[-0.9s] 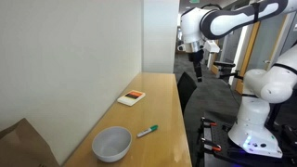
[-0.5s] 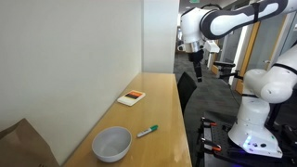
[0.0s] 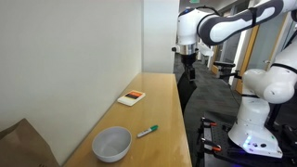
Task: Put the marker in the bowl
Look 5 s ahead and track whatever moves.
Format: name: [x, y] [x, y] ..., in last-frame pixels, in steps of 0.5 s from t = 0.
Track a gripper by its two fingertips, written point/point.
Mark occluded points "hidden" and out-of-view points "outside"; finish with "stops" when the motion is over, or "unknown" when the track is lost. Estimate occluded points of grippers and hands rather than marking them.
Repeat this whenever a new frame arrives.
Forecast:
marker with green cap: [148, 131] [148, 131] [148, 131] [148, 131] [148, 131] [147, 131] [146, 131] [145, 128] [143, 116] [132, 112] [126, 120]
gripper: [187, 75]/[191, 83] [171, 80]/[177, 88] [162, 87]/[169, 94] [153, 99]/[161, 107] [151, 114]/[162, 121] [150, 122]/[161, 128] [148, 125]/[155, 129] [149, 124]/[151, 125] [146, 110]/[149, 111] [135, 104]/[139, 106] [129, 111]/[133, 113]

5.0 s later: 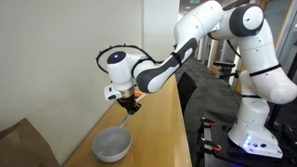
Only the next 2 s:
marker with green cap: [126, 120] [118, 131] [115, 144] [114, 146] [112, 146]
gripper: [129, 111]/[133, 113] [121, 120]/[126, 122] [116, 112]/[128, 117] [128, 97]/[139, 103] [134, 90]/[145, 96]

